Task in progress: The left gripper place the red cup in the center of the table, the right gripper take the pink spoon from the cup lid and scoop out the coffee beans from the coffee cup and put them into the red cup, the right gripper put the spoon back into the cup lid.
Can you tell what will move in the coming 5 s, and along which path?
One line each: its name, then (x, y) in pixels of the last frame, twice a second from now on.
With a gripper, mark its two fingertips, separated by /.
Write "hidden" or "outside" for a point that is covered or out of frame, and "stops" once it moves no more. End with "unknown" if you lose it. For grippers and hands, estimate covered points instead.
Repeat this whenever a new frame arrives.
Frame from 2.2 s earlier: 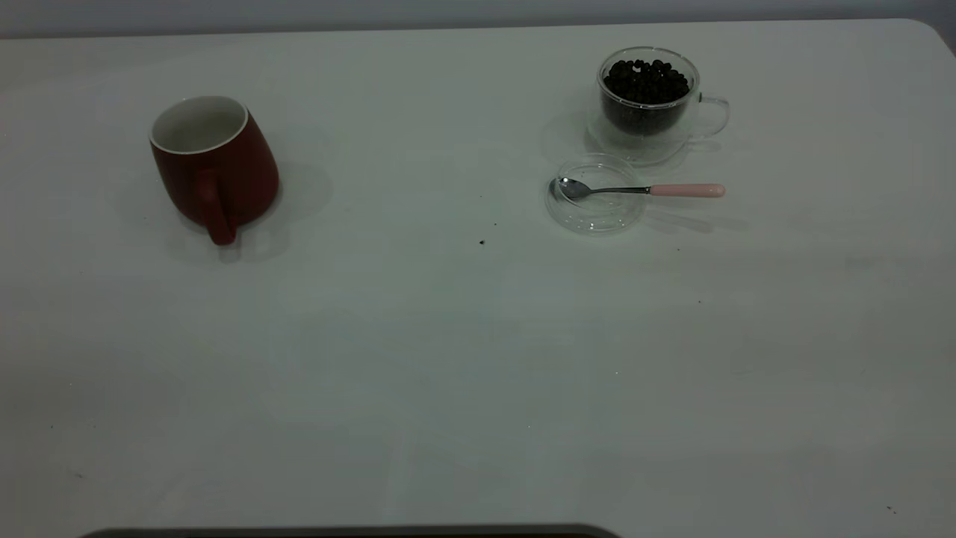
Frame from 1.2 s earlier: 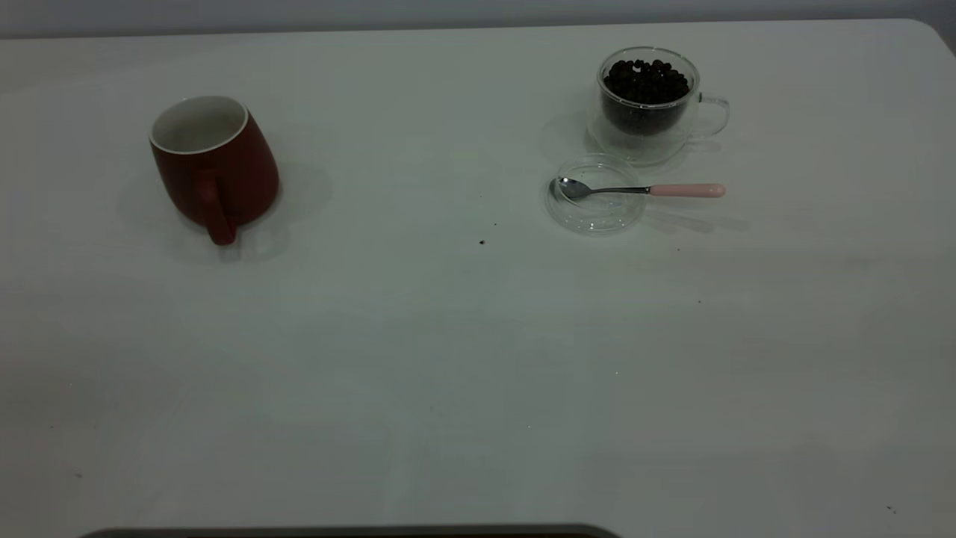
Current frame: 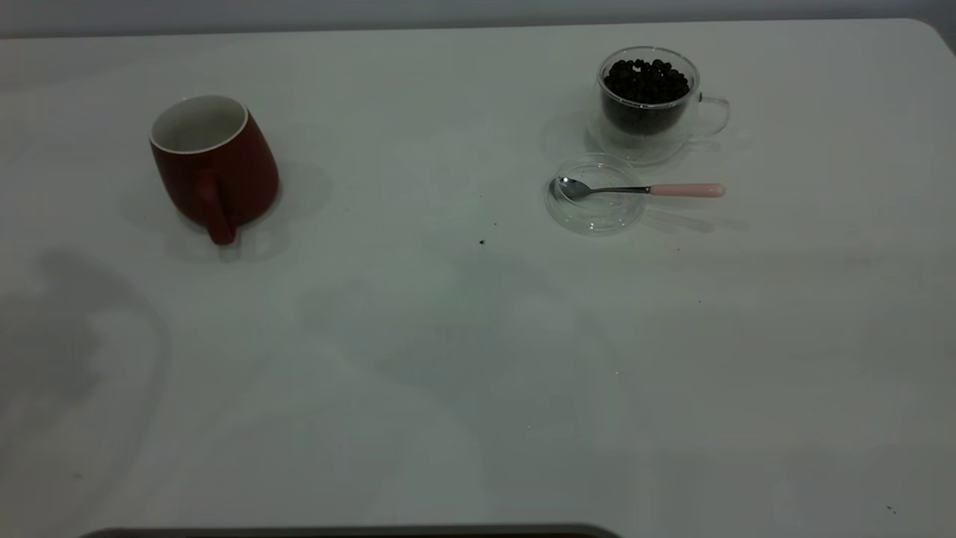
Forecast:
red cup: (214, 164) (214, 164) (218, 164) (280, 156) (401, 161) (432, 161) stops
robot's left gripper: outside outside/(13, 46) (98, 105)/(102, 151) (221, 115)/(217, 165) (347, 115)/(344, 170) (337, 77)/(358, 129) outside outside outside outside outside

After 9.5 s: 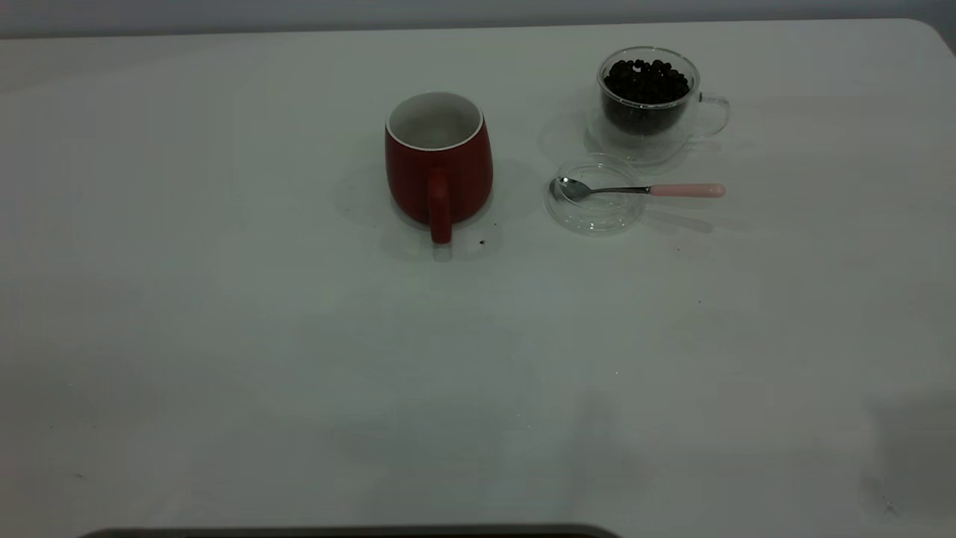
pink-handled spoon: (641, 190) (641, 190) (641, 190) (641, 190) (641, 190) (641, 190) (641, 190) (640, 186) (636, 182) (631, 174) (653, 137)
clear glass cup lid: (595, 194) (595, 194) (595, 194) (595, 194) (595, 194) (595, 194) (595, 194) (595, 194) (592, 193) (580, 194) (575, 194)
robot's right gripper: outside outside (801, 46)/(856, 101) (760, 108)/(799, 166) (733, 161)/(765, 215) (712, 155)/(737, 209) (667, 162)/(693, 213) (663, 150)/(683, 193) (663, 151)/(678, 185) (672, 163)/(676, 173) (705, 142)/(709, 151)

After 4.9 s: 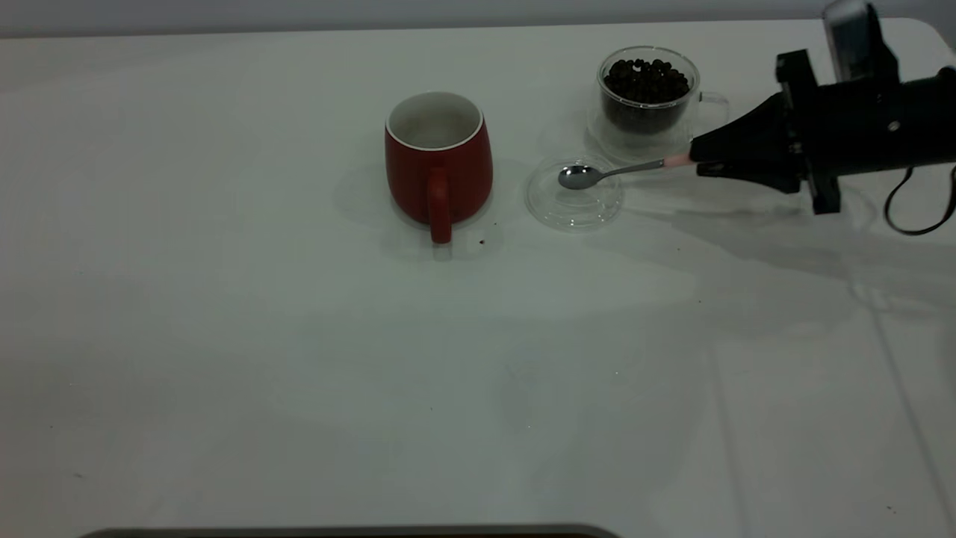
pink-handled spoon: (642, 166) (685, 51) (707, 57) (708, 67) (703, 75) (708, 72) (701, 65) (694, 58) (663, 50) (590, 52) (524, 68)
spoonful of coffee beans: (644, 85) (644, 85) (644, 85) (642, 87) (641, 87) (641, 82) (633, 74) (625, 65) (595, 57) (522, 63) (457, 83)
robot's right gripper: (696, 153)/(699, 162) (749, 27)/(753, 35) (771, 18)/(776, 25) (757, 48)/(762, 55) (755, 59)/(759, 67) (765, 66)/(767, 75) (775, 53)/(777, 63) (772, 58)/(772, 68) (719, 40)/(720, 50) (645, 36)/(647, 46) (585, 51)/(588, 62)

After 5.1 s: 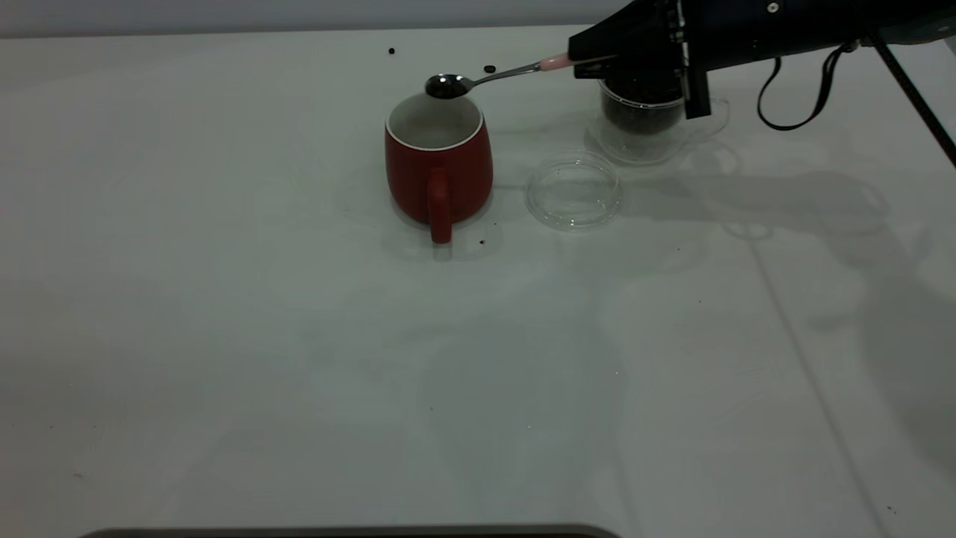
pink-handled spoon: (514, 72) (507, 80) (560, 109) (614, 137) (652, 161) (638, 173) (625, 179) (621, 180) (616, 186) stops
spoonful of coffee beans: (447, 87) (438, 123) hidden hidden hidden hidden hidden hidden hidden hidden hidden
robot's right gripper: (577, 53)/(580, 63) (562, 62)/(566, 66) outside/(589, 6) (698, 63)/(702, 73) (701, 151)/(706, 160) (683, 157)/(687, 166) (670, 169)/(674, 176) (669, 169)/(673, 176) (664, 184)/(668, 191) (666, 191)/(674, 204) (660, 163)/(689, 202)

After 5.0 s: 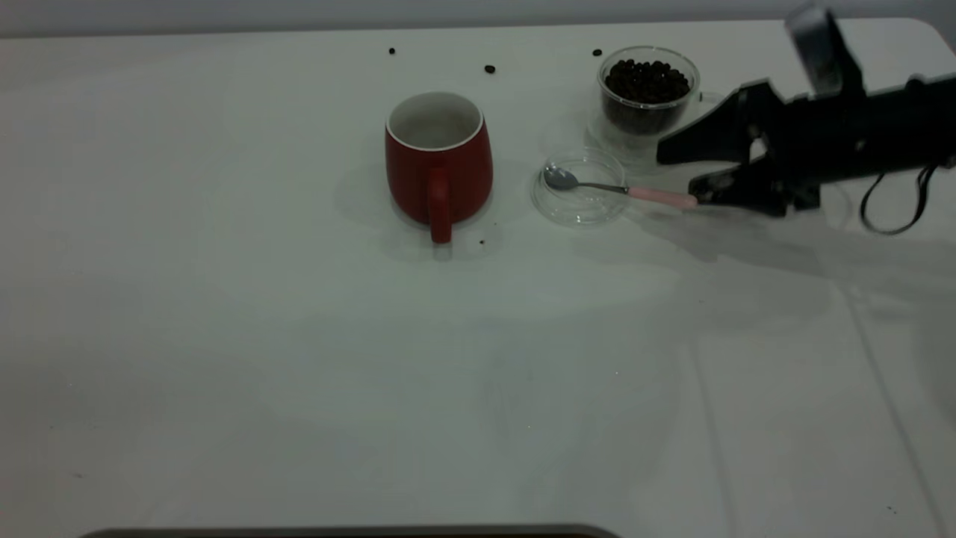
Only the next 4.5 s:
robot's right gripper: (662, 154)/(690, 193) (745, 132)/(788, 161) outside outside outside outside outside outside outside outside

